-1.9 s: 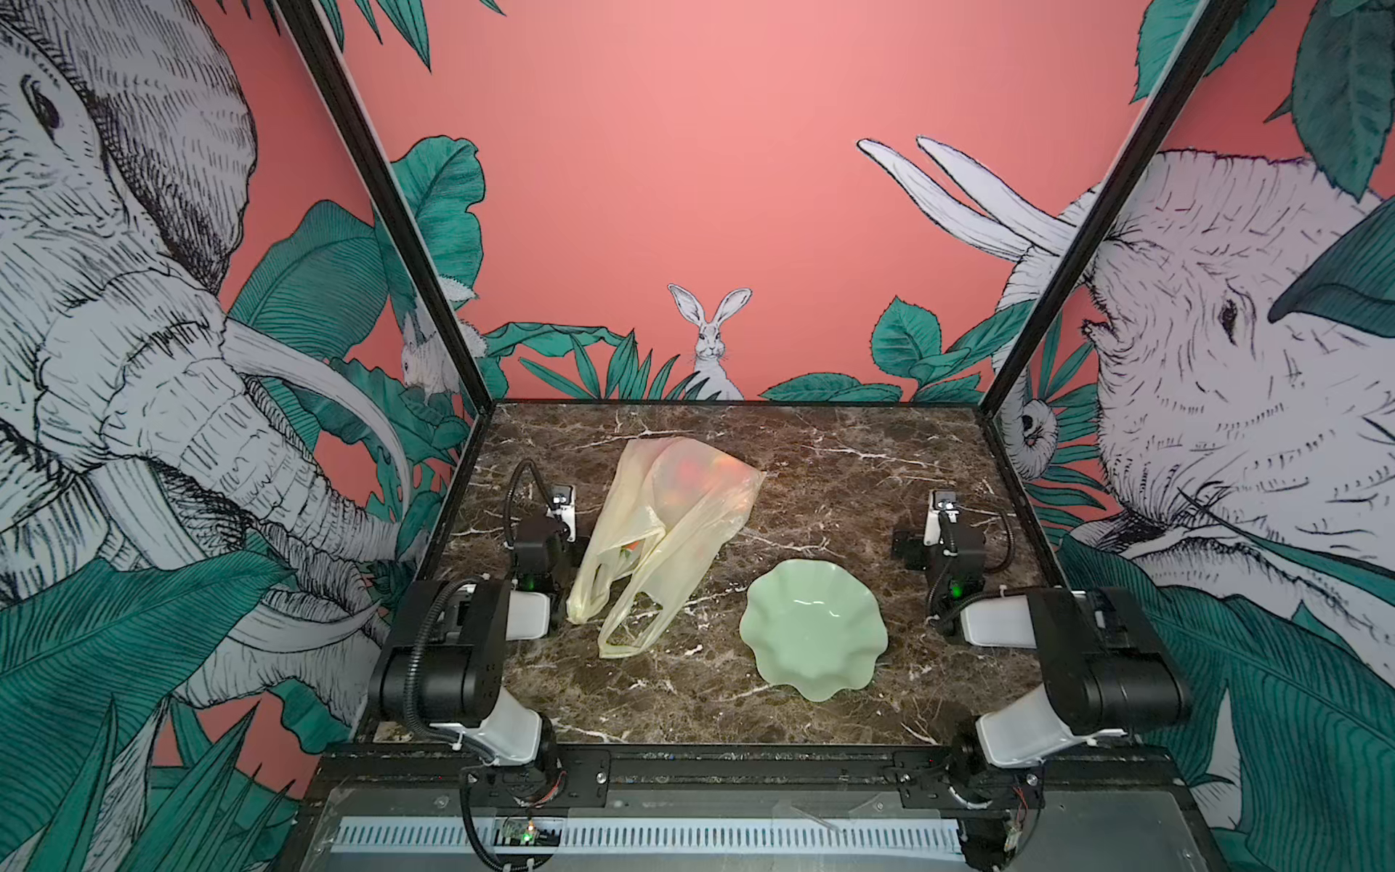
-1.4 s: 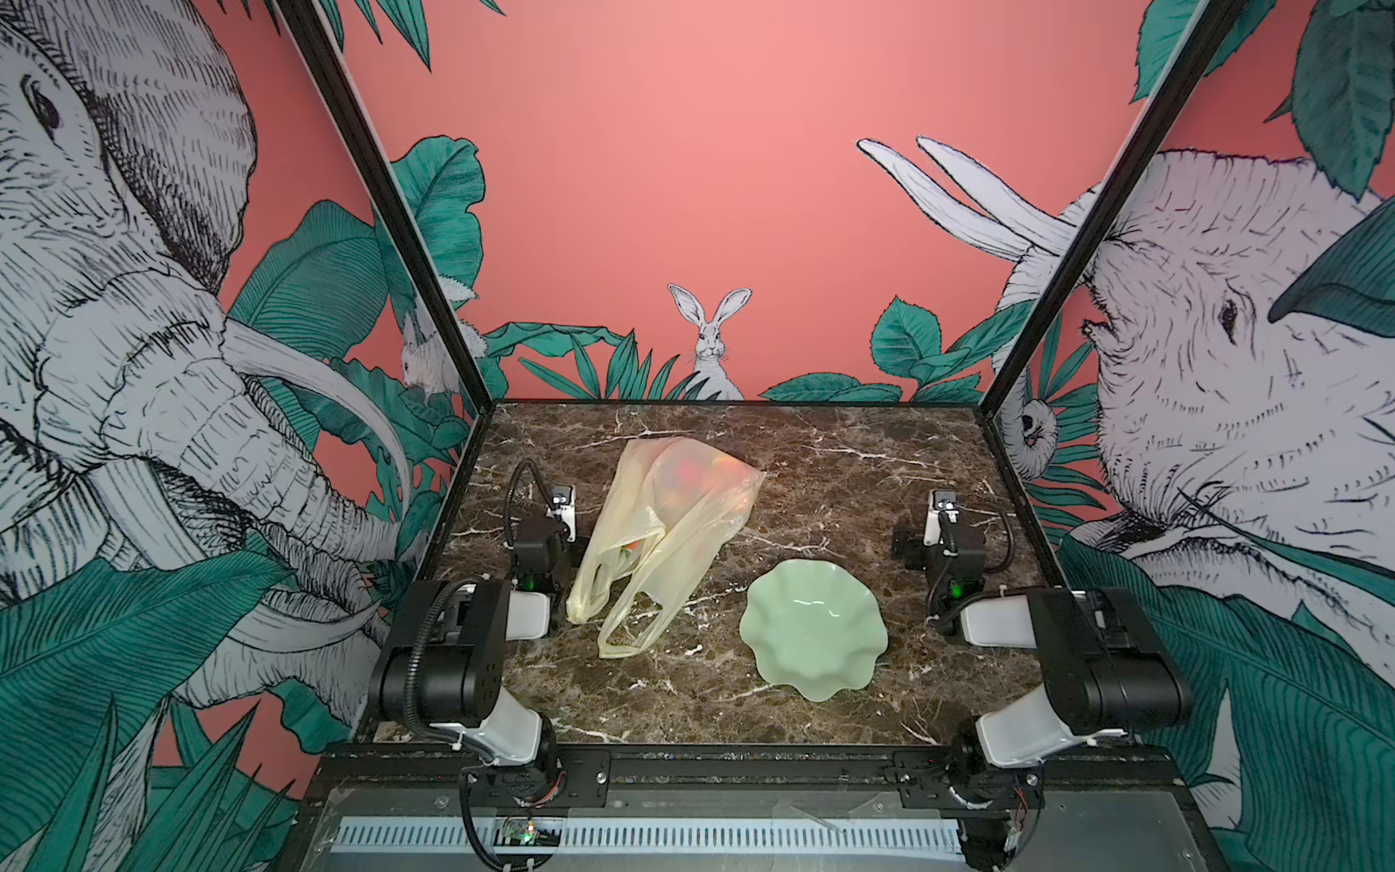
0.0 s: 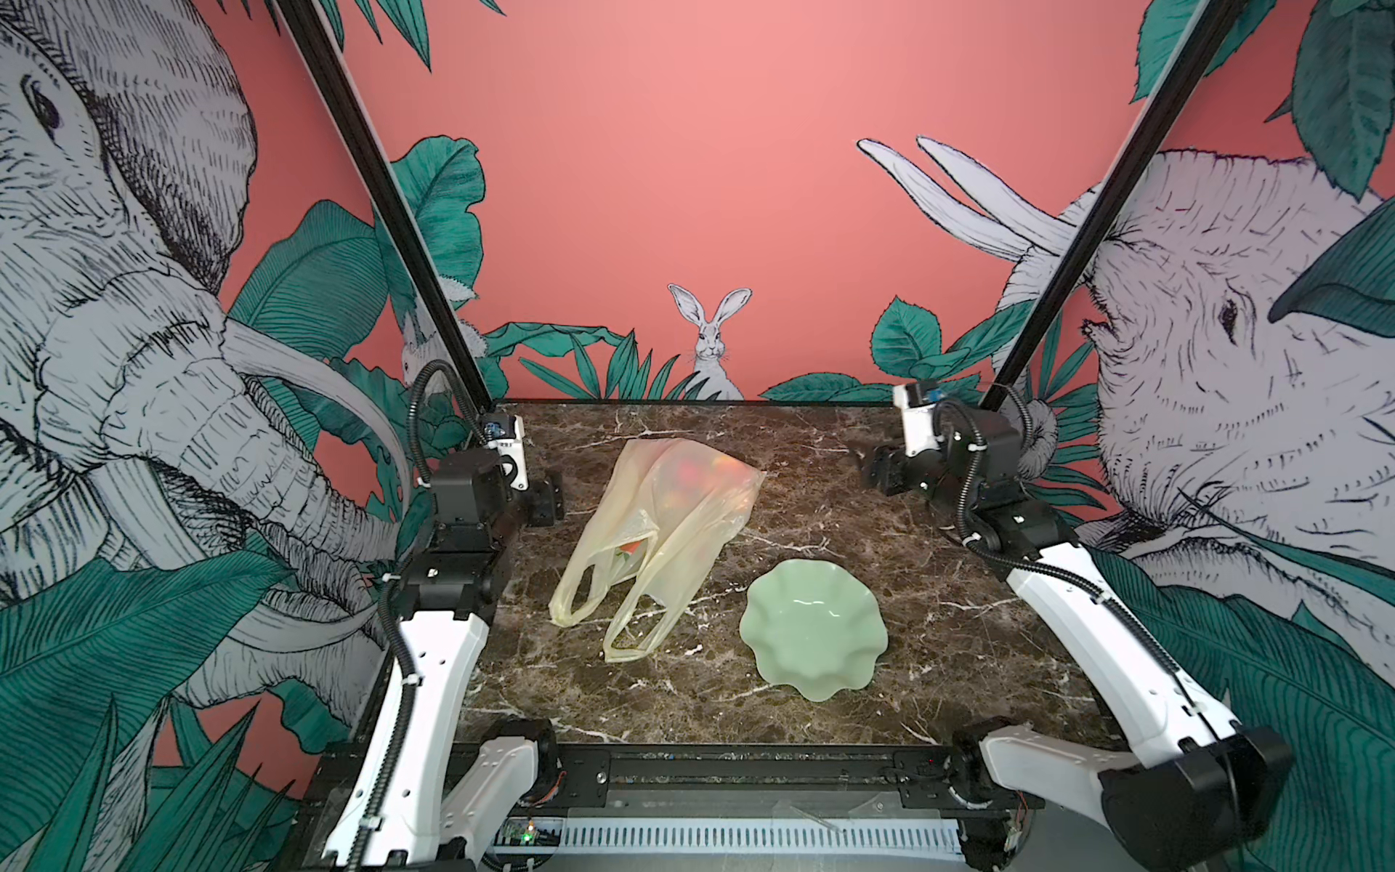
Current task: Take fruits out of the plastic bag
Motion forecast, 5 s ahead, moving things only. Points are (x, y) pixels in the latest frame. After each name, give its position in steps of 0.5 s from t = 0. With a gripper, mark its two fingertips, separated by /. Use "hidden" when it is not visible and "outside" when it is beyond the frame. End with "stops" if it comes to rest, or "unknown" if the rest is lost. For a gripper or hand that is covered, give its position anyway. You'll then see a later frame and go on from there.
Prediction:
translucent plastic bag: (665, 523) (665, 523) (665, 523) (667, 512) (684, 493) (689, 484) stops
left gripper: (558, 517)/(558, 484) (572, 573)/(569, 543) (578, 602)/(575, 584) (599, 538)/(599, 530) (643, 473)/(643, 464) (652, 451)/(652, 443) (649, 446)/(649, 438) (646, 441)/(646, 433) (636, 452)/(636, 443) (622, 473)/(620, 465) (609, 483)/(607, 474)
right gripper: (865, 482)/(863, 456) (789, 539)/(781, 516) (724, 580)/(711, 560) (704, 571)/(691, 552) (713, 543)/(700, 519) (678, 597)/(665, 576) (672, 597)/(662, 581) (666, 597)/(659, 587) (701, 580)/(695, 571) (744, 548)/(739, 539) (772, 468)/(769, 458)

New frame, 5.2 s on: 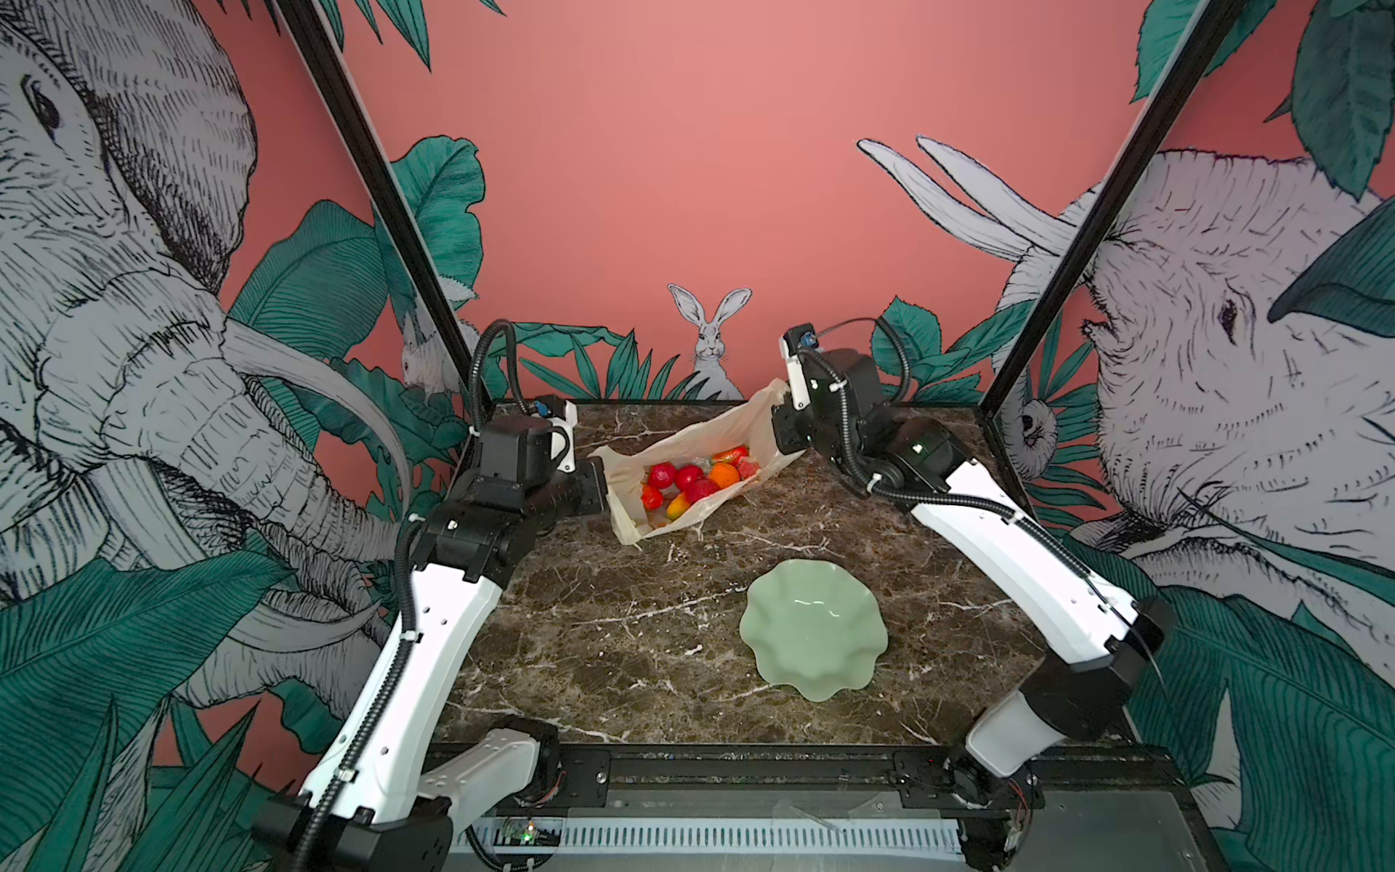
translucent plastic bag: (689, 471) (709, 445) (723, 468) (741, 504) (719, 522) (704, 506) (689, 489) (693, 475) (730, 458) (741, 491) (757, 486)
red apple: (691, 477) (695, 471) hidden hidden (719, 534) (705, 521) (691, 509) (691, 494) (727, 461) (741, 493) hidden
orange: (721, 473) (726, 465) (726, 483) (726, 511) (691, 534) (692, 510) (693, 487) (705, 467) (750, 443) hidden hidden
round red fruit: (663, 475) (669, 467) hidden (701, 506) (705, 514) (687, 502) (669, 489) (668, 480) (700, 456) hidden hidden
yellow-orange mango: (678, 506) hidden hidden hidden hidden hidden hidden (660, 514) hidden (713, 501) hidden
left gripper: (606, 482)/(604, 473) (634, 427)/(634, 418) (653, 466)/(653, 457) (661, 516)/(661, 508) (659, 555)/(659, 549) (641, 552)/(641, 545) (623, 549)/(623, 541) (620, 535)/(620, 526) (649, 497)/(649, 488) (649, 549)/(649, 540) (658, 552)/(658, 543)
right gripper: (780, 425)/(778, 414) (786, 387)/(785, 377) (794, 420)/(791, 412) (810, 470)/(805, 462) (759, 531)/(752, 522) (750, 494)/(744, 485) (740, 456)/(735, 448) (754, 431)/(750, 422) (801, 417)/(796, 408) (777, 519)/(770, 508) (760, 562)/(754, 551)

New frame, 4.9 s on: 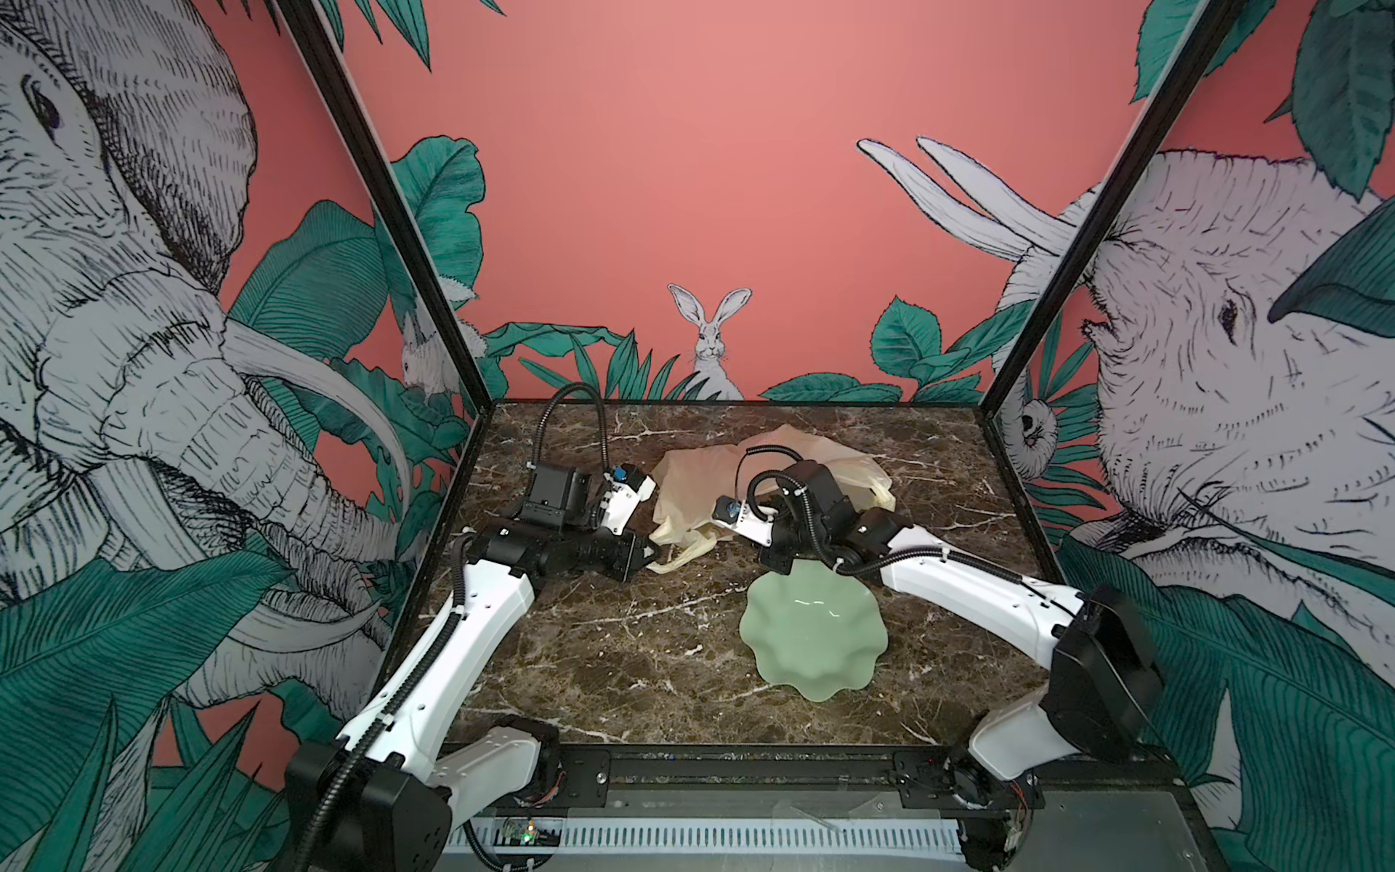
translucent plastic bag: (756, 486) (758, 486) (757, 486) (760, 486) (736, 484) (722, 479) stops
yellow-orange mango: hidden hidden hidden hidden (708, 506) (686, 504) stops
right gripper: (763, 562)/(756, 552) (754, 559)/(747, 548) (759, 556)/(753, 545) (753, 558)/(747, 547) (726, 502)/(719, 489) (714, 483)/(707, 469) (715, 490)/(708, 473) (711, 494)/(702, 474) (701, 505)/(691, 481) stops

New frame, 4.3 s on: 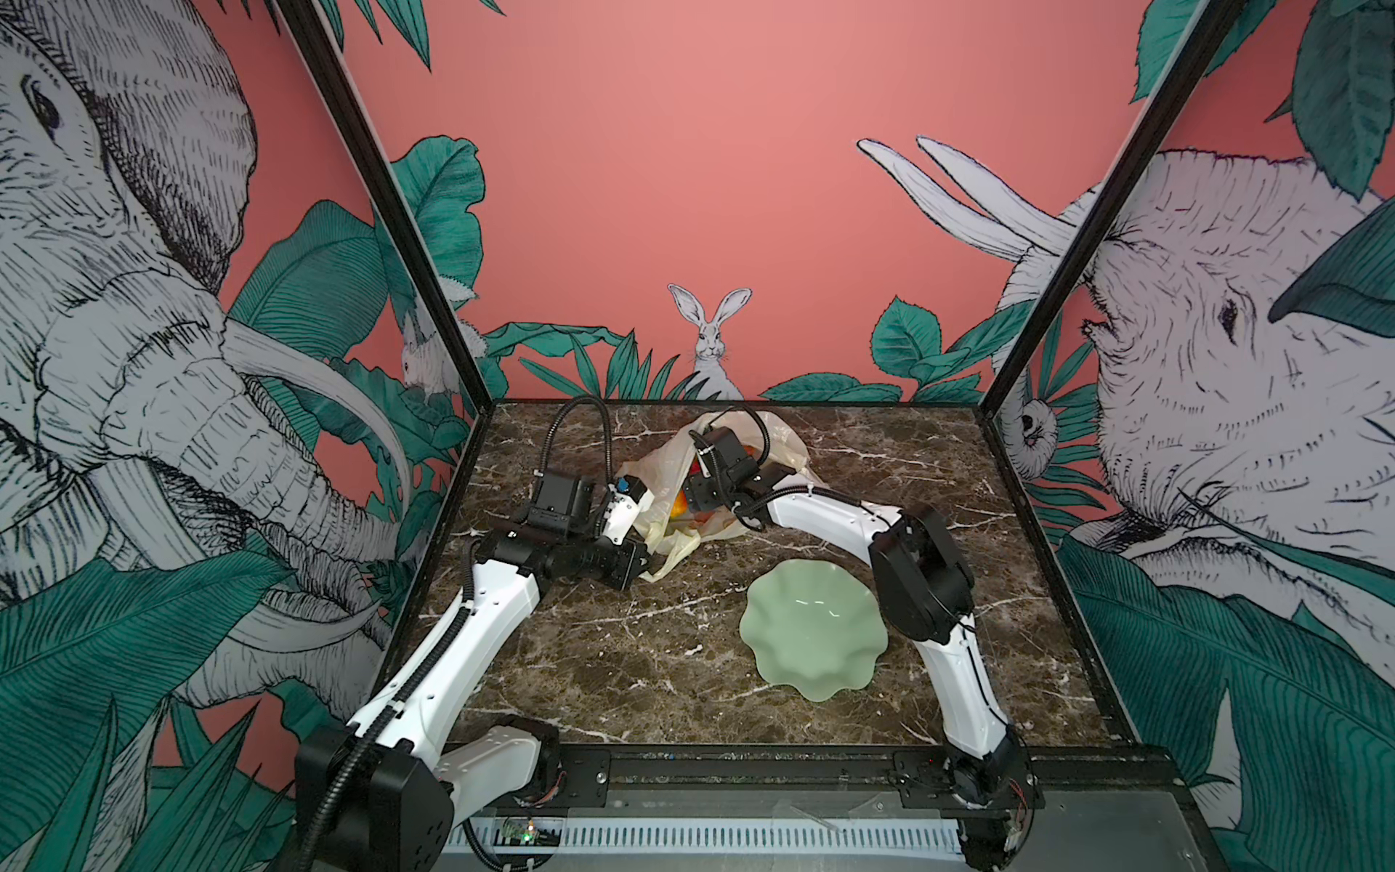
red apple: hidden hidden hidden hidden hidden hidden hidden hidden (767, 543) (796, 585) hidden
left gripper: (656, 565)/(656, 556) (656, 563)/(656, 554) (656, 562)/(656, 553) (656, 560)/(656, 552) (656, 560)/(656, 552) (658, 560)/(658, 552) (658, 556)/(658, 547) (652, 542)/(652, 533) stops
right gripper: (695, 508)/(687, 484) (697, 508)/(688, 485) (698, 508)/(690, 485) (700, 508)/(691, 486) (697, 504)/(689, 482) (691, 508)/(682, 486) (697, 510)/(689, 488) (713, 512)/(701, 490) (749, 541)/(736, 517) (797, 602)/(784, 575) (807, 631)/(796, 604)

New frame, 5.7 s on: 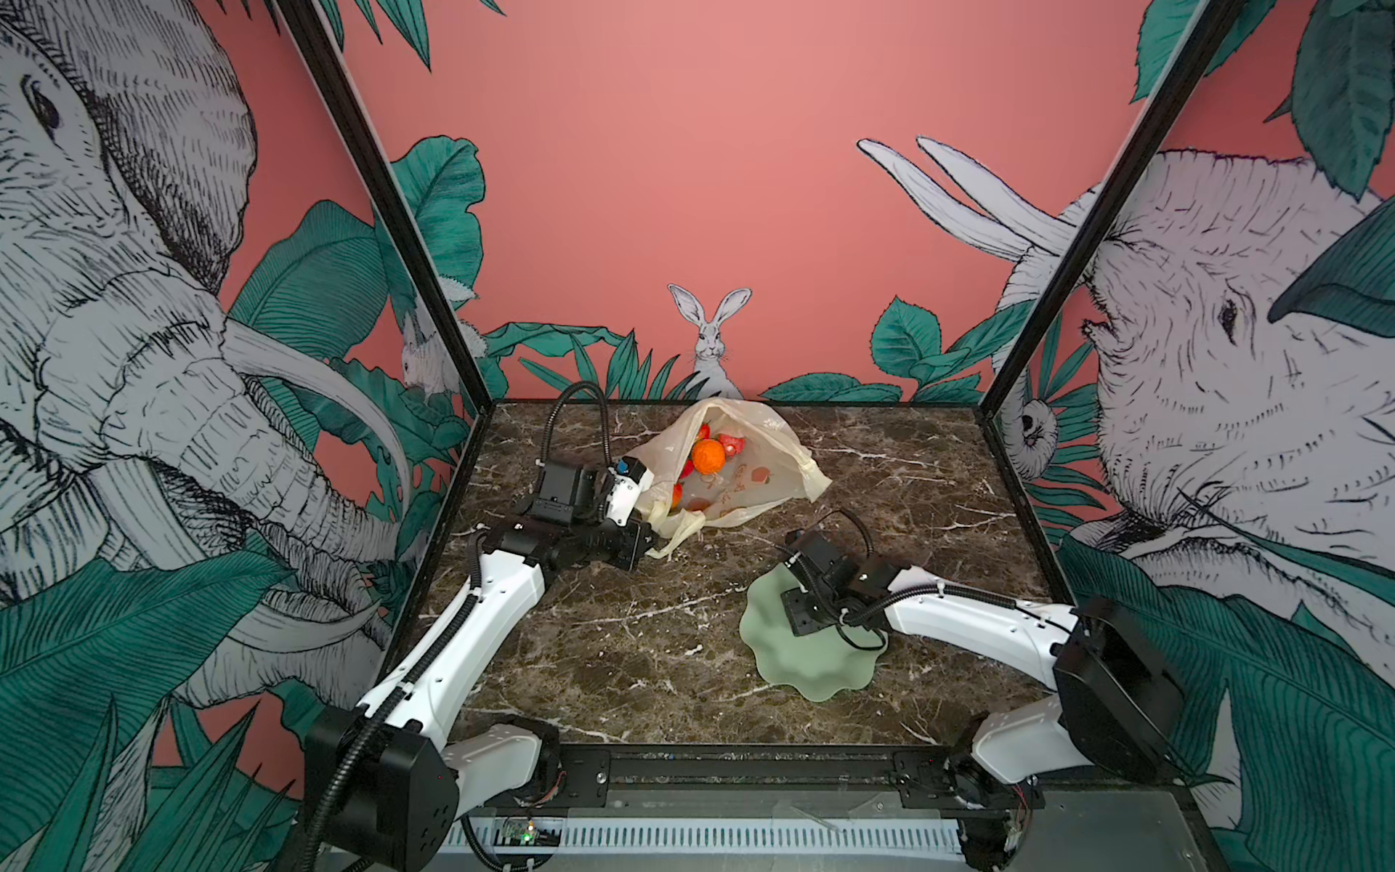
right gripper: (796, 634)/(785, 608) (795, 638)/(783, 611) (794, 642)/(782, 614) (793, 645)/(779, 616) (790, 643)/(775, 611) (789, 606)/(774, 576) (762, 578)/(747, 551) (728, 560)/(713, 539) (728, 551)/(715, 533) (749, 546)/(736, 530) (751, 542)/(738, 526)

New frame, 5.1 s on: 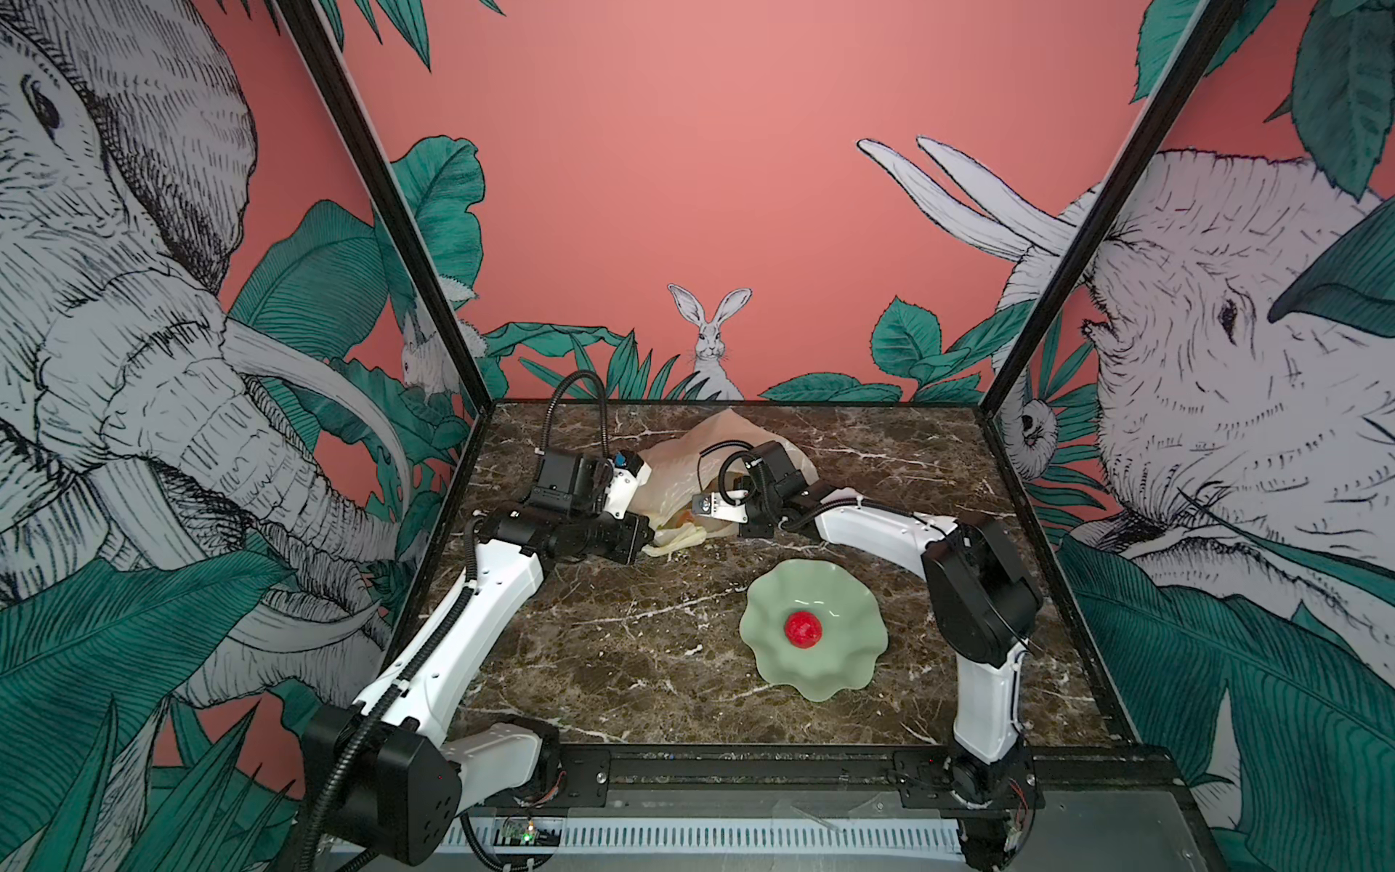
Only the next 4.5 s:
left gripper: (654, 538)/(654, 530) (656, 533)/(656, 524) (658, 531)/(658, 522) (662, 530)/(662, 521) (669, 541)/(669, 532) (673, 547)/(673, 538) stops
right gripper: (750, 541)/(737, 525) (728, 505)/(714, 487) (712, 484)/(700, 464) (702, 478)/(694, 456) (702, 477)/(693, 456) (706, 473)/(697, 452) (715, 475)/(706, 453) (717, 471)/(708, 449) (714, 459)/(705, 437) (712, 454)/(703, 432)

